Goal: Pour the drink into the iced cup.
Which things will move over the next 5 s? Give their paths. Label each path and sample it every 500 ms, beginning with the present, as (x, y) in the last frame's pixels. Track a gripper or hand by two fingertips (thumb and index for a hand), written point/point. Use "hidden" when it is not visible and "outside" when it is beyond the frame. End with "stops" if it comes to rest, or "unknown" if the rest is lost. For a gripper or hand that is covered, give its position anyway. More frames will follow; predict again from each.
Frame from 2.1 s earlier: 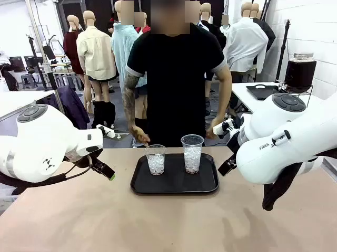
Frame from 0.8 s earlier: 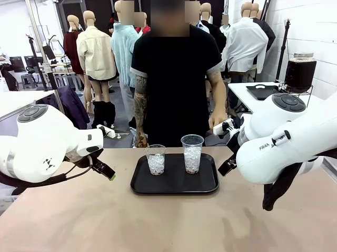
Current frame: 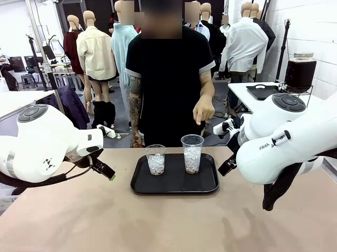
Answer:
hand on the left: (141, 147)/(138, 152) (141, 148)/(137, 153) (141, 147)/(138, 153) (145, 146)/(141, 151) (147, 145)/(144, 150) (148, 145)/(145, 149) stops
robot's right gripper: (238, 162)/(221, 174) (238, 162)/(221, 174) (238, 162)/(221, 174) (244, 157)/(231, 171) (252, 139)/(249, 154) (249, 137)/(247, 151) (237, 140)/(239, 154) (220, 148)/(223, 160) (210, 150)/(212, 160) (202, 149)/(204, 159) (198, 150)/(200, 160)

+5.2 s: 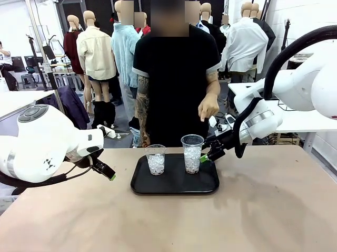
tall clear plastic cup with ice: (192, 154) (192, 154) (191, 154) (191, 154) (191, 154) (190, 154) (191, 153) (193, 151) (194, 149) (198, 137) (203, 110)
hand on the right: (200, 115)/(203, 121) (199, 115)/(202, 122) (199, 115)/(201, 122) (199, 115)/(201, 121) (199, 115)/(201, 122) (199, 115)/(201, 122) (199, 116)/(202, 123) (200, 117)/(202, 124) (200, 118)/(203, 126) (209, 139)/(213, 143) (207, 142)/(214, 146)
robot's right gripper: (197, 151)/(198, 161) (192, 151)/(194, 161) (189, 153)/(192, 163) (188, 155)/(192, 165) (188, 157)/(191, 166) (187, 158)/(189, 165) (187, 158)/(189, 165) (187, 157)/(189, 164) (191, 152)/(192, 159) (194, 145)/(196, 152) (202, 111)/(201, 116)

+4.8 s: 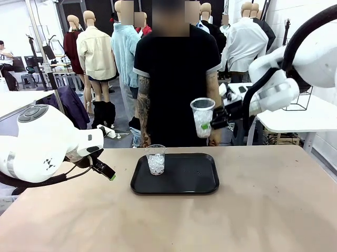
tall clear plastic cup with ice: (203, 118) (202, 100) (202, 102) (201, 100) (202, 100) (203, 99) (201, 97) (199, 95) stops
hand on the left: (150, 144)/(147, 149) (151, 143)/(147, 148) (150, 143)/(146, 148) (149, 143)/(145, 148) (147, 144)/(144, 149) (146, 145)/(142, 150) stops
hand on the right: (210, 143)/(214, 147) (204, 140)/(213, 145) (187, 113)/(198, 126) (191, 112)/(199, 117) (191, 111)/(199, 117) (193, 110)/(200, 115) (192, 108)/(201, 110) (190, 106)/(200, 108) stops
robot's right gripper: (201, 121)/(201, 127) (201, 104)/(199, 109) (200, 106)/(199, 110) (200, 105)/(198, 109) (200, 105)/(198, 109) (201, 104)/(200, 109) (223, 105)/(220, 111) (265, 135)/(253, 140) (318, 168)/(293, 168) (326, 156)/(299, 154) (326, 157)/(299, 155)

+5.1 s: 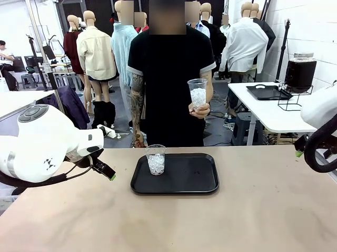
tall clear plastic cup with ice: (198, 97) (221, 89) (238, 89) (253, 95) (266, 99) (270, 99) (274, 98) stops
hand on the left: (144, 146)/(140, 151) (185, 124)/(182, 132) (220, 109)/(218, 118) (252, 100)/(251, 106) (278, 91)/(278, 95) (283, 83)/(286, 84) (287, 76)/(292, 75) stops
hand on the right: (190, 107)/(199, 108) (213, 98)/(225, 98) (232, 95)/(244, 95) (249, 95)/(258, 97) (263, 96)/(271, 97) (269, 96)/(274, 95) (273, 96)/(277, 93) stops

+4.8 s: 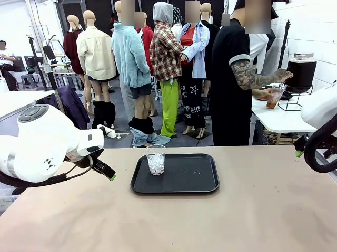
tall clear plastic cup with ice: (274, 98) (274, 98) (274, 98) (274, 98) (274, 98) (274, 98) (274, 98) (272, 97) (268, 94) (264, 86) (265, 83)
hand on the left: (287, 76)/(292, 75) (287, 76)/(292, 75) (288, 76)/(293, 75) (288, 76)/(293, 75) (288, 76)/(293, 75) (288, 76)/(293, 75) (286, 76)/(289, 78) (285, 75)/(287, 79) (284, 76)/(286, 80) (269, 93)/(271, 99) (241, 120)/(239, 125)
hand on the right: (271, 96)/(277, 93) (272, 96)/(277, 93) (273, 97)/(277, 93) (274, 97)/(277, 93) (273, 97)/(277, 93) (273, 97)/(277, 93) (273, 97)/(277, 93) (271, 97)/(275, 93) (267, 94)/(272, 90) (264, 85)/(268, 82) (267, 83)/(265, 79)

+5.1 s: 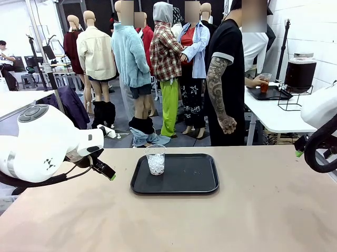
hand on the left: (235, 125)/(232, 131) (232, 125)/(229, 131) (227, 129)/(222, 133) (198, 139)/(192, 143) (175, 145)/(170, 149) (164, 145)/(160, 149) (156, 145)/(152, 149) (158, 143)/(154, 148) (158, 141)/(153, 143) (143, 128)/(136, 130) (149, 125)/(146, 130)
hand on the right: (267, 83)/(264, 78) (268, 83)/(264, 78) (253, 81)/(253, 76) (233, 116)/(236, 117) (226, 133)/(229, 137) (221, 140)/(225, 143) (216, 145)/(221, 149) (217, 145)/(221, 149) (222, 144)/(227, 149) (220, 145)/(224, 149) (213, 145)/(217, 149)

